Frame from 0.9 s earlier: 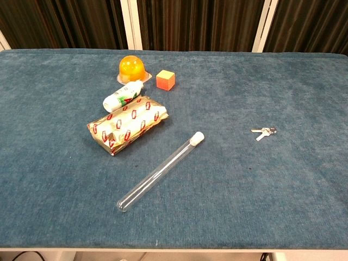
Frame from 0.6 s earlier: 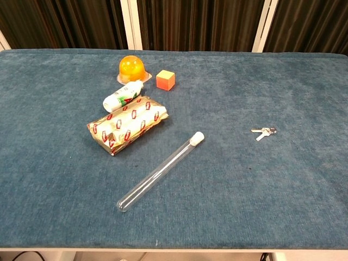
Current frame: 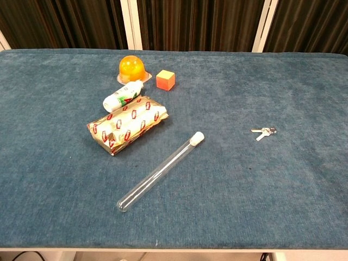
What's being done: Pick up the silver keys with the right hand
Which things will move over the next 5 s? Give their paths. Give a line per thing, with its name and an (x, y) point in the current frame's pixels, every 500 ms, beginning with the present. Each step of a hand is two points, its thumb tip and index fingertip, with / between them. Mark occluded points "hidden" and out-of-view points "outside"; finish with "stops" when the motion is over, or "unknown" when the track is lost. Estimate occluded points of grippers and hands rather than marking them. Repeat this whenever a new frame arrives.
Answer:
silver keys: (265, 132) (265, 132) (265, 132) (265, 132) (265, 132) (265, 133) (265, 133) (264, 132) (263, 130) (259, 113) (248, 57)
robot hand: outside (321, 124)/(297, 94) (291, 128)/(277, 110) (279, 132)/(270, 121) (276, 135)/(269, 127) (274, 136)/(272, 130) (273, 136)/(274, 131) (269, 135)/(272, 130) (268, 128)/(271, 124) (261, 108)/(266, 105) (248, 50)/(252, 46)

